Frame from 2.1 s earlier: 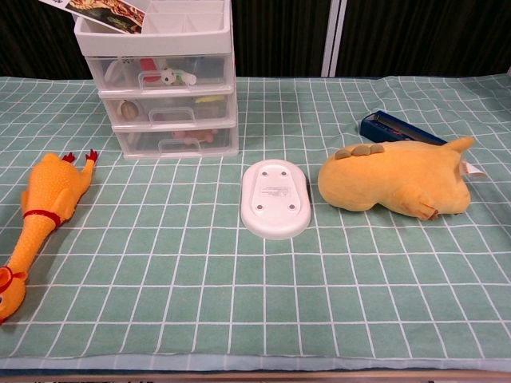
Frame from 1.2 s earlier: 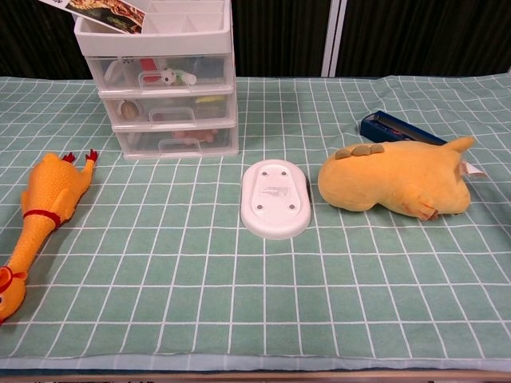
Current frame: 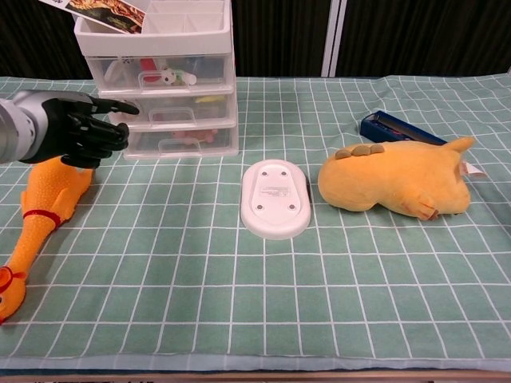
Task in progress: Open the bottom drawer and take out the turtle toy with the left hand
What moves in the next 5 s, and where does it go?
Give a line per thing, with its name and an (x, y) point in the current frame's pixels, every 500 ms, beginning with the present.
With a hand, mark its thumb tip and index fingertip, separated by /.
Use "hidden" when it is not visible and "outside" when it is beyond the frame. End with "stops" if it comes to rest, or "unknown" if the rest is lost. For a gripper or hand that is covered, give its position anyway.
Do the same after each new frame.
pink toy turtle with brown shell: (196, 132) (196, 132) (196, 132) (196, 132) (196, 132) (201, 133) (205, 136) stops
clear plastic drawer: (180, 130) (180, 130) (180, 130) (180, 130) (180, 130) (186, 130) (190, 131) stops
white plastic drawer cabinet: (165, 75) (165, 75) (165, 75) (165, 75) (165, 75) (172, 75) (178, 75) stops
printed food card: (99, 10) (99, 10) (99, 10) (99, 10) (99, 10) (106, 10) (112, 11) stops
left robot hand: (125, 129)/(137, 112) (159, 139)/(163, 131) (169, 149)/(173, 146) (184, 151)/(188, 149) (195, 152)/(199, 149) (203, 154)/(208, 152) (207, 161)/(215, 158) (203, 158)/(216, 154) (190, 137)/(207, 129) (180, 135)/(197, 126) (172, 142)/(189, 135)

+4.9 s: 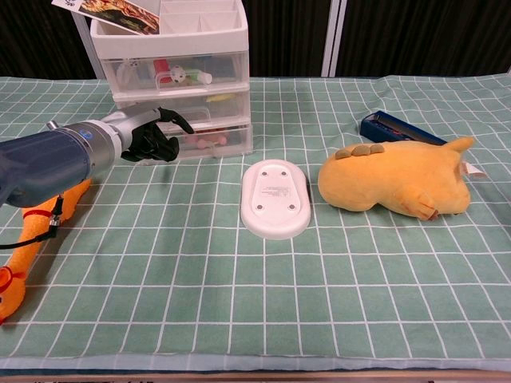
pink toy turtle with brown shell: (205, 137) (204, 139) (195, 152) (183, 167) (180, 180) (180, 182) (180, 182) (180, 182) (181, 181) (183, 174) (175, 156)
clear plastic drawer: (191, 132) (190, 135) (181, 153) (169, 169) (161, 181) stops
white plastic drawer cabinet: (179, 76) (179, 76) (168, 80) stops
printed food card: (113, 11) (113, 11) (101, 13) stops
left robot hand: (174, 140)/(192, 132) (163, 147)/(180, 144) (141, 156)/(159, 163) (122, 168)/(142, 178) (116, 181)/(137, 191) (126, 194)/(140, 168) (140, 156)/(149, 136) (148, 179)/(155, 162) (158, 188)/(164, 171) (161, 176)/(168, 164) (153, 156)/(161, 145)

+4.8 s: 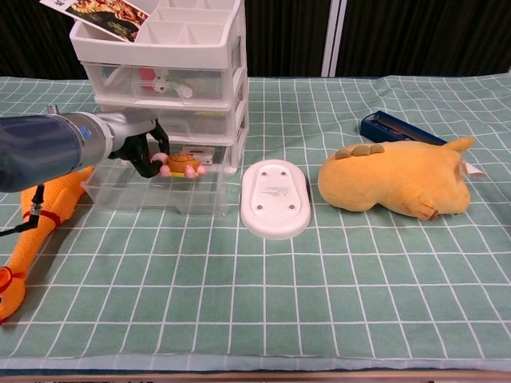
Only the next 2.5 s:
pink toy turtle with brown shell: (180, 164) (168, 142) (131, 196) (120, 243) (119, 251) (119, 251)
left robot hand: (159, 164)/(166, 155) (145, 142)/(154, 131) (107, 190)/(121, 179) (91, 232)/(115, 203) outside outside

